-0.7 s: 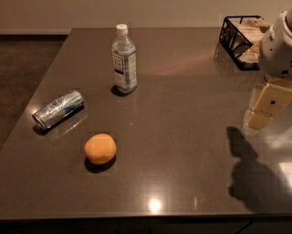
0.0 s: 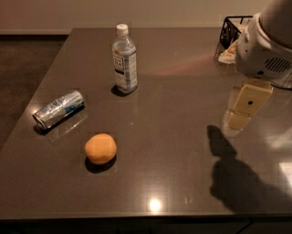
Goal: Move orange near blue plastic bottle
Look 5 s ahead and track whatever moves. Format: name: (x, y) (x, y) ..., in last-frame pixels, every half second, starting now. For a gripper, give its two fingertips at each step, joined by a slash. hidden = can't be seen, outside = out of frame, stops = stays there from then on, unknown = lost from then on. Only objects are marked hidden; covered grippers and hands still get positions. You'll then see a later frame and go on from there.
orange: (100, 149) (100, 149) (100, 149) (100, 149) (100, 149) (99, 153) (107, 142) (122, 121) (133, 102) (140, 90) (142, 88)
robot gripper: (230, 133)/(220, 59) (194, 151)/(180, 76) (157, 170)/(140, 93) (128, 182)/(109, 108) (111, 182)/(98, 122) (98, 178)/(91, 138) (103, 159)/(100, 131) (117, 136)/(115, 111) (127, 115)/(127, 94) (132, 100)/(133, 82) (133, 97)/(135, 80)

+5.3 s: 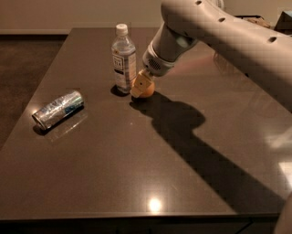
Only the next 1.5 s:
robot gripper: (135, 96)/(136, 80) (136, 95)/(138, 80) (133, 98)/(139, 76) (130, 102)/(141, 73)

